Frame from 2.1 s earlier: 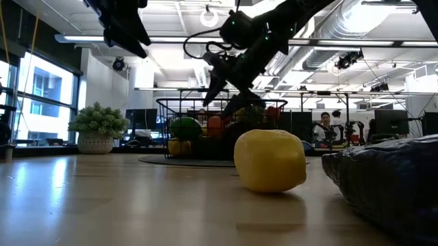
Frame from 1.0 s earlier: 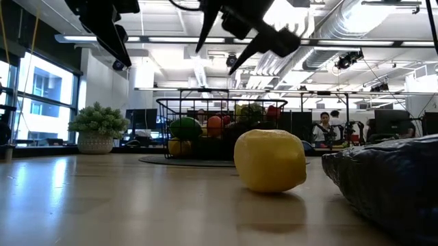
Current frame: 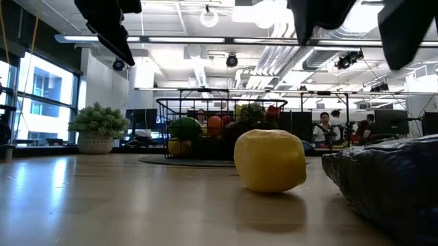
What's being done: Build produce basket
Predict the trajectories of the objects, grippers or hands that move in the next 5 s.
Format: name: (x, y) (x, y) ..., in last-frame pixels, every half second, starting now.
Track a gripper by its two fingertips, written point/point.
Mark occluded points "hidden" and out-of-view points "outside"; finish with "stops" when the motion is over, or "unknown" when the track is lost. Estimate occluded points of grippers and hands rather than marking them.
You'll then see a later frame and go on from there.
dark purple eggplant: (407, 187) (407, 187) (410, 188) (413, 158) (391, 79) (322, 40) (274, 43) (250, 57) (254, 71) (258, 84) (261, 97)
robot's right gripper: (308, 42)/(388, 64) (316, 135)/(411, 156) (347, 175)/(418, 188) (431, 160)/outside (367, 83)/(395, 89) (303, 46)/(320, 53) (255, 38)/(266, 44) (243, 51)/(250, 55) (251, 79)/(257, 81) (253, 94)/(258, 96) (250, 96)/(261, 101)

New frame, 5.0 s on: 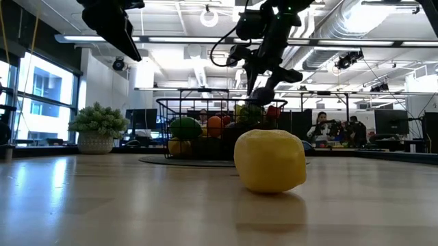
yellow lemon: (270, 161) (270, 161) (270, 161) (270, 161) (270, 161) (270, 161) (270, 161) (273, 161) (253, 139) (218, 102) (197, 82)
robot's left gripper: (140, 60)/(138, 61) (140, 61)/(138, 61) (139, 61)/(136, 55) (137, 58)/(134, 48) (135, 60)/(138, 49) (133, 61)/(139, 49) (132, 61)/(139, 48) (132, 61)/(139, 48) (132, 61)/(138, 49) (128, 63)/(134, 56) (131, 61)/(135, 59)
robot's right gripper: (250, 96)/(261, 101) (248, 88)/(264, 95) (239, 71)/(258, 80) (237, 40)/(262, 56) (241, 19)/(273, 43) (256, 53)/(295, 76) (241, 113)/(286, 132) (243, 136)/(289, 151) (248, 168)/(286, 179) (216, 124)/(244, 137) (170, 68)/(186, 81)

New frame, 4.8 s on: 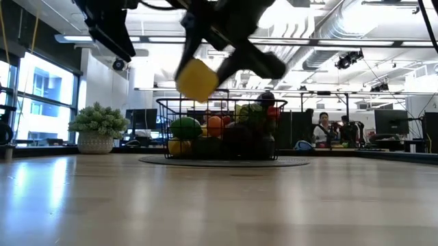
yellow lemon: (197, 81) (197, 83) (196, 86) (197, 95) (198, 108) (199, 115) stops
robot's left gripper: (130, 62)/(135, 58) (132, 62)/(134, 63) (139, 62)/(143, 60) (147, 56)/(154, 52) (146, 54)/(154, 46) (127, 35)/(135, 23) (124, 42)/(128, 26) (114, 48)/(112, 30) (115, 53)/(109, 34) (119, 68)/(115, 53) (117, 68)/(115, 60)
robot's right gripper: (184, 84)/(204, 98) (171, 69)/(184, 80) (182, 78)/(192, 85) (196, 93)/(206, 99) (202, 99)/(214, 107) (194, 89)/(209, 102) (171, 42)/(184, 62) outside/(183, 22) outside outside outside

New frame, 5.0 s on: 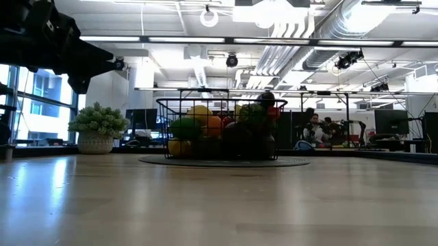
robot's right gripper: outside outside/(316, 10) (328, 34)/(330, 51) (337, 56)/(336, 74) (340, 67)/(338, 84) (341, 74)/(341, 92) stops

